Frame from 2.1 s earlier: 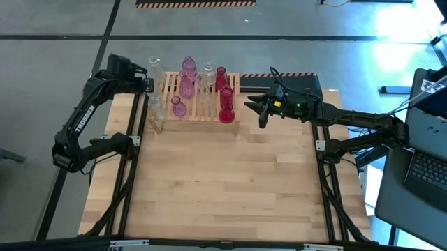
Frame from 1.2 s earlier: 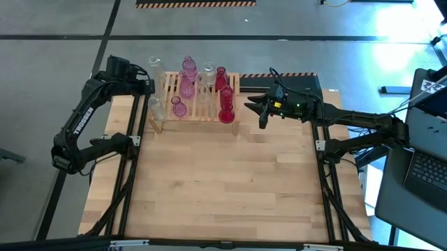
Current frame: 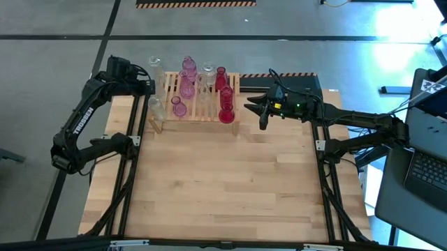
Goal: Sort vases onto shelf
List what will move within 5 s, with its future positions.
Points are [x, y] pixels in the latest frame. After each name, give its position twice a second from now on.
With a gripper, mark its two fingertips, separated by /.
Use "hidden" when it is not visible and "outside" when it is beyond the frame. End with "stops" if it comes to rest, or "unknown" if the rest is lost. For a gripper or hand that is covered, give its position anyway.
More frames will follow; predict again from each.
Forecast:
robot's left gripper: [152, 88]/[152, 88] [151, 86]/[151, 86] [140, 75]/[140, 75] [143, 76]/[143, 76] [135, 75]/[135, 75] [143, 99]/[143, 99] [150, 95]/[150, 95] [150, 96]/[150, 96] [151, 97]/[151, 97] [151, 99]/[151, 99] [152, 102]/[152, 102]
robot's right gripper: [245, 104]/[247, 100] [246, 100]/[248, 96] [250, 91]/[253, 88] [259, 81]/[262, 79] [257, 83]/[260, 81] [254, 86]/[257, 84] [252, 88]/[256, 87] [252, 96]/[254, 95] [240, 101]/[245, 101] [238, 101]/[241, 102] [237, 103]/[239, 103]

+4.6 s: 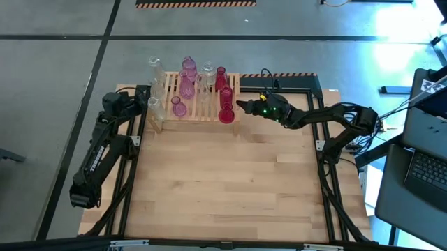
wooden slatted shelf: [196, 100] [195, 101] [194, 102] [193, 104] [196, 109] [198, 115] [198, 120] [199, 125] [204, 130] [206, 136] [207, 142]
tall clear glass vase: [157, 70] [156, 72] [156, 73] [154, 75] [158, 78] [161, 82] [160, 88] [163, 92] [166, 98] [167, 104] [167, 109]
small clear glass vase: [157, 90] [156, 92] [155, 93] [154, 95] [156, 99] [158, 103] [158, 111] [160, 114] [164, 121] [165, 127] [165, 133]
cylindrical clear glass vase: [157, 109] [156, 111] [154, 113] [153, 115] [155, 119] [156, 125] [156, 132] [157, 136] [164, 144] [164, 151] [164, 157]
pink bottle vase: [189, 69] [189, 71] [188, 72] [187, 74] [191, 79] [194, 84] [194, 89] [197, 94] [200, 99] [202, 105] [202, 111]
pink teardrop vase: [186, 86] [185, 88] [185, 90] [184, 92] [187, 97] [189, 102] [189, 108] [191, 113] [196, 119] [197, 125] [198, 132]
small round pink vase: [179, 107] [178, 109] [177, 111] [176, 114] [178, 119] [179, 124] [179, 131] [180, 136] [187, 142] [187, 149] [187, 156]
wide clear glass vase: [208, 74] [208, 76] [207, 78] [206, 79] [210, 85] [213, 90] [214, 95] [217, 101] [220, 105] [222, 112] [223, 117]
clear teardrop vase: [204, 90] [203, 92] [202, 94] [201, 96] [204, 101] [206, 107] [206, 113] [209, 118] [213, 122] [215, 130] [217, 136]
square red vase: [221, 79] [221, 81] [220, 83] [219, 84] [223, 91] [226, 97] [226, 102] [229, 108] [234, 112] [235, 119] [237, 125]
red bottle vase: [226, 97] [225, 99] [224, 101] [223, 103] [226, 111] [229, 118] [230, 124] [231, 131] [238, 133] [240, 142] [241, 148]
round red vase: [226, 114] [225, 117] [224, 119] [223, 121] [225, 129] [227, 136] [229, 142] [229, 150] [237, 153] [238, 161] [240, 168]
robot's left gripper: [151, 99]/[151, 99] [152, 102]/[152, 102] [153, 104]/[153, 104] [152, 109]/[152, 109] [153, 111]/[153, 111] [157, 117]/[157, 117] [156, 122]/[156, 122] [157, 125]/[157, 125] [160, 134]/[160, 134] [160, 141]/[160, 141] [160, 145]/[160, 145]
robot's right gripper: [238, 101]/[240, 102] [237, 103]/[238, 103] [234, 110]/[235, 110] [233, 112]/[234, 112] [234, 119]/[236, 118] [238, 125]/[240, 124] [239, 132]/[241, 131] [240, 139]/[242, 138] [247, 138]/[250, 137] [249, 146]/[251, 144] [251, 154]/[253, 153]

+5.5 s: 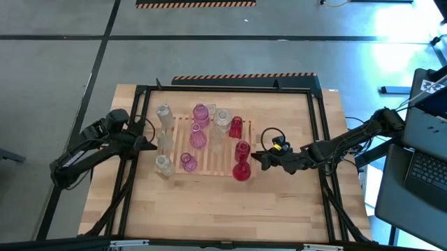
robot's left gripper: [158, 152]/[158, 152] [158, 153]/[158, 153] [158, 154]/[158, 154] [158, 152]/[158, 152] [161, 142]/[161, 142] [161, 111]/[161, 111] [172, 94]/[172, 94] [174, 83]/[174, 83] [181, 93]/[181, 93] [191, 97]/[191, 97] [200, 109]/[200, 109]
robot's right gripper: [251, 155]/[253, 154] [253, 158]/[255, 157] [254, 156]/[256, 155] [262, 154]/[264, 153] [267, 148]/[269, 147] [271, 123]/[273, 121] [264, 91]/[265, 88] [237, 84]/[238, 81] [223, 96]/[223, 90] [219, 107]/[219, 100] [218, 108]/[218, 101]

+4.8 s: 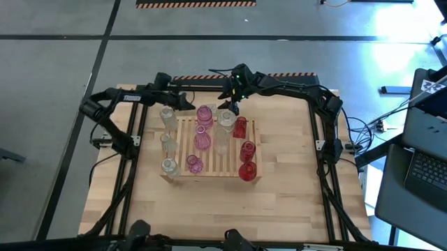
square clear glass vase: [211, 111] [211, 111] [213, 110] [219, 108] [223, 107] [221, 106] [221, 106] [221, 106] [221, 100] [221, 94] [221, 88]
robot's left gripper: [196, 108]/[196, 108] [208, 107]/[208, 107] [206, 113]/[206, 113] [215, 107]/[215, 107] [221, 106]/[221, 106] [217, 104]/[217, 104] [212, 105]/[212, 105] [217, 107]/[217, 107] [216, 105]/[216, 105] [209, 99]/[209, 99] [204, 83]/[204, 83]
robot's right gripper: [218, 107]/[218, 100] [218, 108]/[218, 101] [219, 108]/[218, 100] [221, 109]/[221, 102] [222, 110]/[221, 102] [222, 107]/[222, 100] [221, 105]/[221, 97] [219, 106]/[219, 99] [219, 106]/[219, 103] [222, 102]/[222, 100] [216, 85]/[216, 83]

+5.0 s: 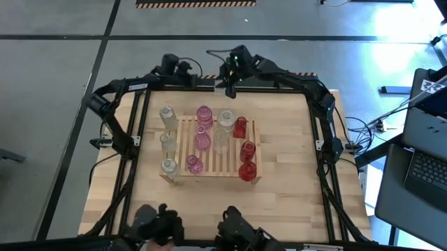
square clear glass vase: [221, 88] [224, 76] [230, 74] [231, 111] [226, 135] [223, 161] [220, 170] [219, 167] [220, 170] [219, 167] [219, 166]
robot's left gripper: [204, 83]/[204, 83] [189, 58]/[189, 58] [167, 69]/[167, 69] [177, 84]/[177, 84] [173, 80]/[173, 80] [164, 88]/[164, 88] [164, 87]/[164, 87] [164, 89]/[164, 89] [166, 93]/[166, 93] stops
robot's right gripper: [216, 85]/[216, 83] [216, 64]/[216, 61] [229, 66]/[229, 63] [235, 103]/[233, 99] [224, 133]/[223, 128] [211, 163]/[211, 158] [217, 168]/[218, 163] [212, 169]/[213, 166] [215, 170]/[216, 167] [213, 164]/[214, 161] [211, 163]/[212, 159]

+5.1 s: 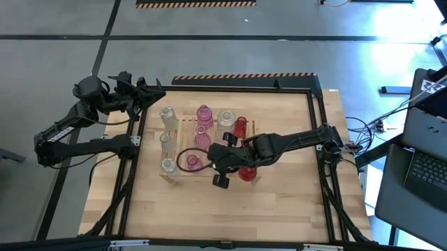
robot's left gripper: [166, 93]/[166, 93] [166, 93]/[166, 93] [166, 93]/[166, 93] [134, 84]/[134, 84] [127, 133]/[127, 133] [143, 145]/[143, 145] [154, 142]/[154, 142] [154, 103]/[154, 103] [180, 172]/[180, 172] [156, 220]/[156, 220] [166, 205]/[166, 205]
robot's right gripper: [210, 163]/[211, 160] [211, 164]/[213, 158] [206, 160]/[208, 154] [213, 134]/[215, 127] [253, 108]/[256, 100] [262, 106]/[265, 99] [263, 106]/[266, 99] [264, 104]/[267, 98] [265, 110]/[267, 103] stops

